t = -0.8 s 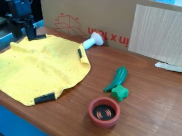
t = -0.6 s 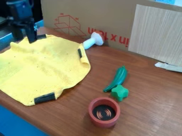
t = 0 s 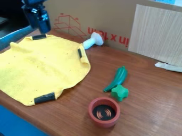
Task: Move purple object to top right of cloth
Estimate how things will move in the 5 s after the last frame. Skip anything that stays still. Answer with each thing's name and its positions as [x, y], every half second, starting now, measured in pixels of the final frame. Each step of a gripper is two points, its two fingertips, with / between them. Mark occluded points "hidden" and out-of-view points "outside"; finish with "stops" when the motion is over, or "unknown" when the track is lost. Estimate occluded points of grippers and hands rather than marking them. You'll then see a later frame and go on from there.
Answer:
reddish-purple round bowl: [104, 112] [104, 112] [104, 112] [104, 112] [104, 112] [103, 112] [97, 107] [88, 79] [79, 59] [72, 48] [66, 46]
black robot gripper: [35, 27]/[45, 33] [66, 50]/[77, 59] [85, 75]/[97, 89] [87, 85]/[98, 102] [89, 94]/[98, 111] [89, 101]/[97, 112] [86, 98]/[92, 106] [76, 75]/[83, 81] [67, 57]/[74, 61] [61, 48]/[67, 51] [55, 45]/[61, 48]

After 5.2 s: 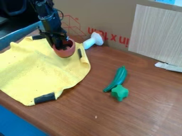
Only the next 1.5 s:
reddish-purple round bowl: [64, 48] [63, 51] [62, 54] [62, 54]
black robot gripper: [53, 47]/[60, 50] [51, 49]/[61, 51] [49, 51]/[63, 52] [50, 37]/[65, 38]

